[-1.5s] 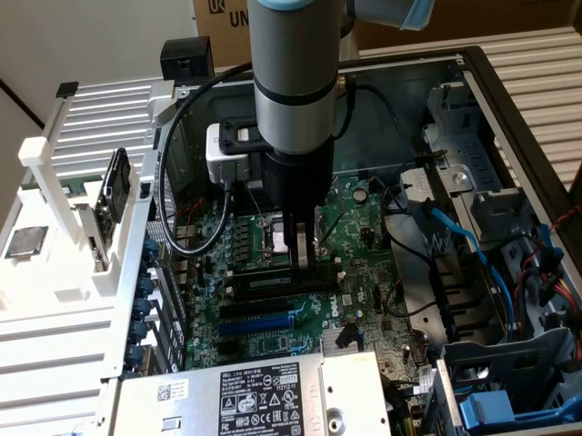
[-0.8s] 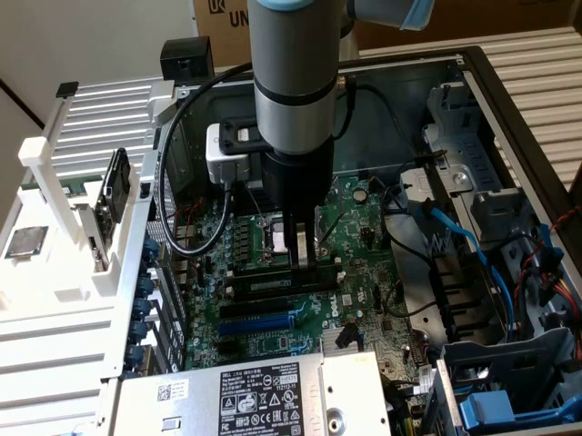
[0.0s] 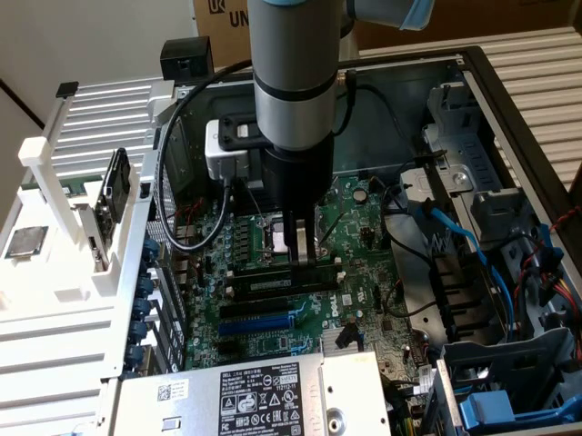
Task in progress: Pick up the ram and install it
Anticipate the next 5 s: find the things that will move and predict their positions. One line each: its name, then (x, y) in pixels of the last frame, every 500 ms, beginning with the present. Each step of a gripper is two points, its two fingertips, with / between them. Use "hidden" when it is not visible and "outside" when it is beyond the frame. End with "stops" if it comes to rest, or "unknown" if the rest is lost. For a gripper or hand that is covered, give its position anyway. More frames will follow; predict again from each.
black robot gripper: (302, 279)/(300, 268) (299, 277)/(298, 266) (296, 275)/(295, 264) (294, 273)/(293, 262) (292, 273)/(291, 262) (291, 273)/(290, 262) (290, 273)/(289, 262) (290, 273)/(289, 262) (290, 271)/(289, 263) stops

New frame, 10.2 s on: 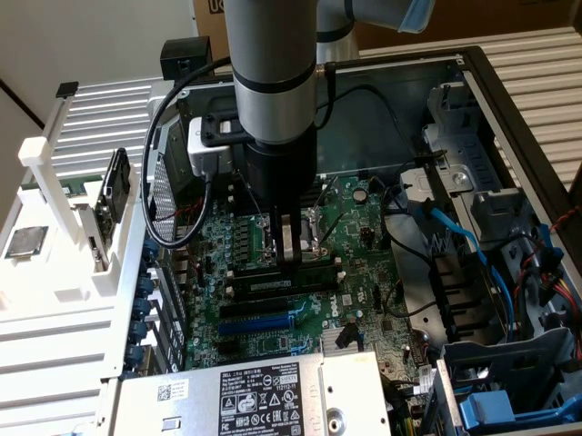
black robot gripper: (288, 274)/(287, 272) (288, 274)/(287, 272) (288, 274)/(287, 272) (288, 275)/(287, 272) (288, 275)/(287, 273) (288, 276)/(287, 273) (288, 276)/(287, 273) (288, 273)/(287, 271) (288, 270)/(287, 267) (288, 265)/(287, 263) (287, 262)/(287, 259)

